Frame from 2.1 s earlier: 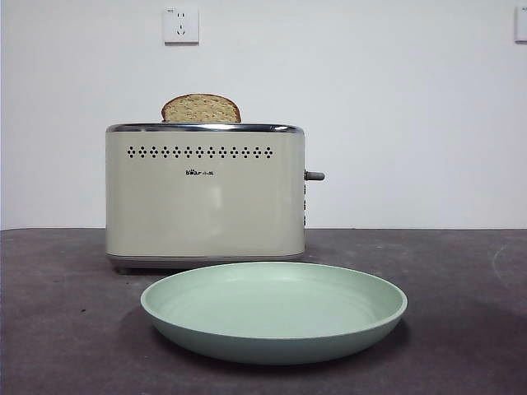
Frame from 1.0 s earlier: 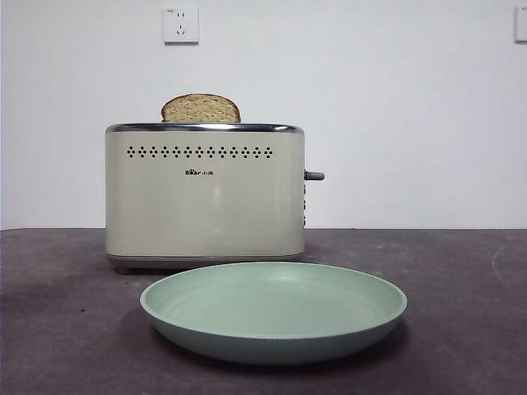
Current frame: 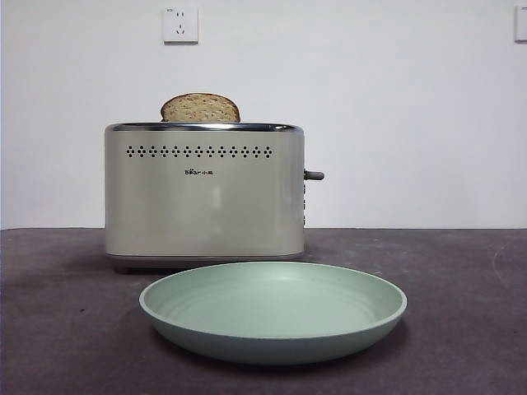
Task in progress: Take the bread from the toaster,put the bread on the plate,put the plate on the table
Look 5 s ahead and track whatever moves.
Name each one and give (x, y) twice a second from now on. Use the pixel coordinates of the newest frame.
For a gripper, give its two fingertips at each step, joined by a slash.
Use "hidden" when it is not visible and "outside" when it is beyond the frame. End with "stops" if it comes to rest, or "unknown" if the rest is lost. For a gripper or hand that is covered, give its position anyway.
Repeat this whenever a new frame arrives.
slice of bread: (200, 144) (200, 144) (200, 144) (200, 144) (200, 144) (199, 139) (197, 42) (182, 0) (167, 0) (119, 0) hidden
left gripper: outside (181, 27)/(158, 43) (186, 50)/(166, 63) (193, 88)/(180, 96) (206, 116)/(193, 114) (207, 118)/(200, 114) (199, 8)/(194, 5) outside outside outside outside
right gripper: outside outside outside outside outside outside outside (419, 50)/(449, 74) (387, 138)/(420, 155) (384, 216)/(417, 230) (393, 287)/(429, 302)

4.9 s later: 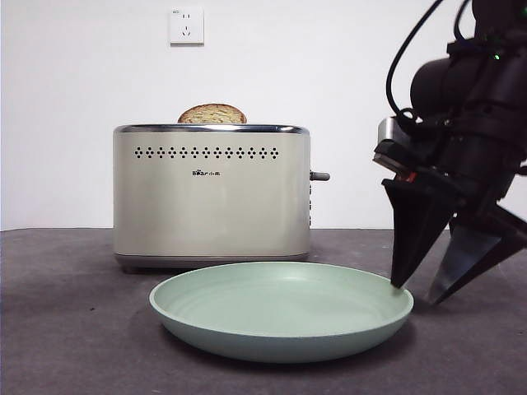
slice of bread: hidden (1, 0) (32, 0) (107, 0) (234, 30) (329, 151) (320, 151) (311, 171) (356, 202) (354, 295) (352, 297)
light green plate: (274, 310) (274, 310) (287, 307) (292, 255) (296, 180) (313, 189) (308, 182) (308, 182) (357, 208) (355, 300) (352, 304)
left gripper: outside outside outside outside outside (304, 111)/(285, 132) (332, 90)/(271, 144) (308, 48)/(246, 90) outside outside outside
right gripper: (396, 287)/(432, 302) (374, 287)/(409, 303) (388, 307)/(398, 309) (388, 245)/(398, 246) (392, 179)/(402, 179) (408, 175)/(417, 177) (404, 175)/(414, 176) (404, 174)/(414, 176) (445, 197)/(455, 199) (439, 285)/(455, 288) (422, 239)/(466, 252)

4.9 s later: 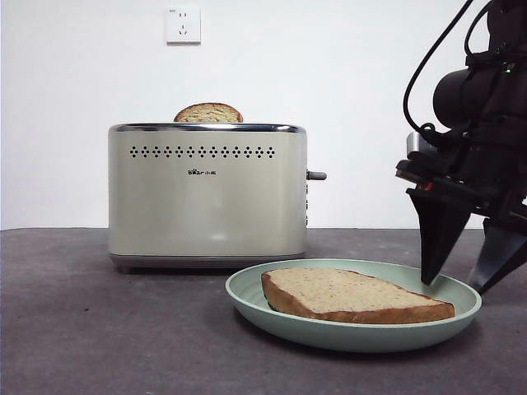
right gripper: (427, 284)/(473, 295) (405, 67)/(440, 89) outside outside outside outside outside outside outside outside outside

